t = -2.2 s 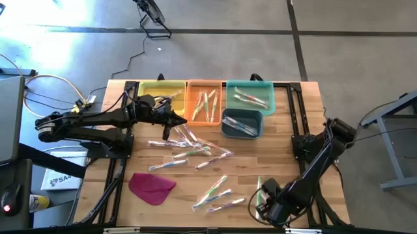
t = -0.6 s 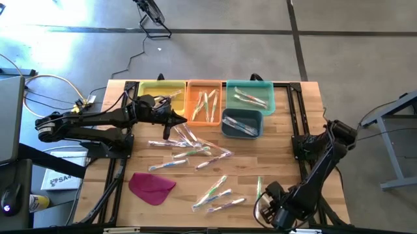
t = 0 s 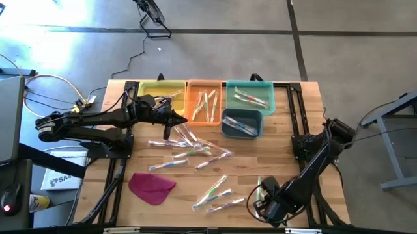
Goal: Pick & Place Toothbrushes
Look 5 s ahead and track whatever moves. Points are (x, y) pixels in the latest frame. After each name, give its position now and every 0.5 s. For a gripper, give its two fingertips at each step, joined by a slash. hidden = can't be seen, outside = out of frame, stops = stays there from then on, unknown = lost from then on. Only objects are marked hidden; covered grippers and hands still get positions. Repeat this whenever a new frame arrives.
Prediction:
wrapped green toothbrush: (273, 207) (273, 207) (273, 207) (273, 207) (273, 207) (273, 207) (272, 206) (272, 203) (272, 198) (268, 187) (258, 173)
robot's right gripper: (270, 201)/(270, 201) (271, 204)/(274, 203) (278, 211)/(284, 209) (279, 212)/(285, 210) (276, 213)/(282, 211) (275, 211)/(281, 209) (277, 210)/(279, 209) (277, 210)/(277, 210) (276, 203)/(276, 203) (273, 192)/(273, 192) (259, 173)/(260, 173)

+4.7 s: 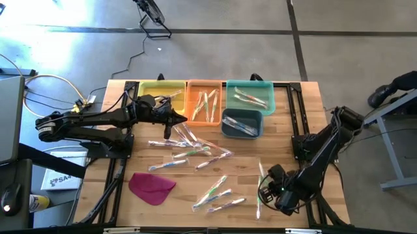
wrapped green toothbrush: (266, 182) (252, 167) (239, 152) (231, 145) (226, 142) (225, 142) (225, 142) (225, 142) (224, 142) stops
robot's left gripper: (188, 120)/(188, 120) (188, 119)/(188, 120) (194, 121)/(194, 125) (203, 133)/(201, 138) (214, 132)/(212, 137) (215, 131)/(214, 136) (216, 130)/(215, 135) (218, 129)/(217, 134) (223, 135)/(221, 140) stops
robot's right gripper: (269, 186)/(269, 186) (254, 164)/(255, 164) (243, 154)/(244, 153) (229, 144)/(229, 144) (225, 141)/(225, 140) (225, 141)/(225, 140) (224, 141)/(225, 141) (224, 141)/(225, 141) (224, 141)/(225, 141) (224, 140)/(224, 140) (224, 144)/(224, 144)

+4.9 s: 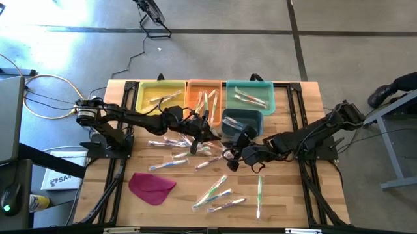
wrapped green toothbrush: (222, 141) (222, 141) (218, 130) (212, 115) (203, 106) (194, 96) (195, 98) (196, 101) (198, 104) (200, 105) (203, 106)
robot's left gripper: (222, 137)/(222, 139) (222, 137)/(222, 138) (221, 136)/(221, 137) (213, 105)/(213, 106) (201, 88)/(202, 88) (194, 91)/(195, 91) (197, 95)/(197, 95) (197, 96)/(197, 96) (198, 101)/(199, 101) stops
robot's right gripper: (224, 144)/(224, 144) (222, 145)/(224, 141) (233, 144)/(236, 137) (242, 151)/(244, 145) (235, 144)/(236, 141) (228, 144)/(229, 141) stops

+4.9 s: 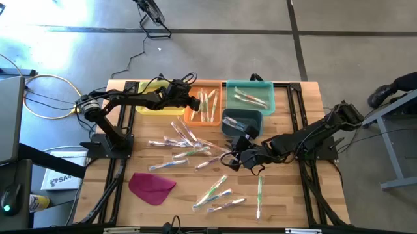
robot's left gripper: (197, 100)/(200, 101) (198, 101)/(200, 102) (205, 107)/(205, 107) (201, 110)/(201, 110) (195, 122)/(195, 122) (185, 132)/(185, 132) (184, 139)/(184, 139) stops
robot's right gripper: (226, 144)/(227, 141) (225, 144)/(227, 141) (226, 143)/(228, 141) (229, 142)/(229, 142) (232, 141)/(232, 141) (237, 146)/(237, 146) (228, 151)/(228, 151) (237, 161)/(238, 161) (245, 181)/(245, 181) (252, 191)/(252, 191) (261, 201)/(261, 201)

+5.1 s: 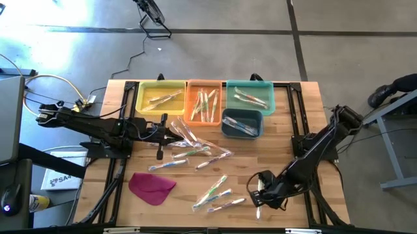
wrapped green toothbrush: (259, 198) (259, 198) (259, 198) (259, 198) (258, 200) (259, 203) (259, 203) (262, 200) (248, 185) (234, 169) (221, 154)
robot's left gripper: (184, 139)/(184, 139) (184, 139)/(184, 139) (184, 139)/(184, 139) (184, 139)/(184, 139) (184, 139)/(184, 139) (184, 139)/(184, 139) (184, 139)/(184, 139) (185, 130)/(185, 130) (186, 123)/(186, 123) (186, 119)/(186, 119) (186, 119)/(186, 120)
robot's right gripper: (263, 203)/(263, 203) (264, 205)/(266, 205) (258, 199)/(264, 198) (257, 202)/(263, 200) (257, 206)/(263, 204) (261, 206)/(262, 205) (262, 207)/(263, 206) (266, 198)/(267, 197) (257, 187)/(258, 187) (237, 170)/(237, 170) (211, 150)/(211, 149)

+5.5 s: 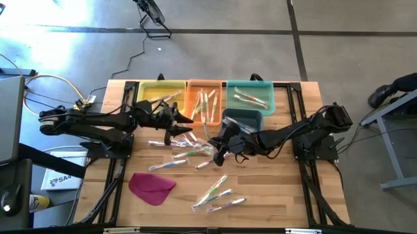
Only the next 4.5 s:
robot's left gripper: (194, 122)/(193, 129) (200, 124)/(199, 131) (206, 126)/(205, 132) (208, 131)/(206, 138) (209, 129)/(207, 137) (210, 129)/(209, 136) (210, 129)/(209, 136) (210, 131)/(209, 134) stops

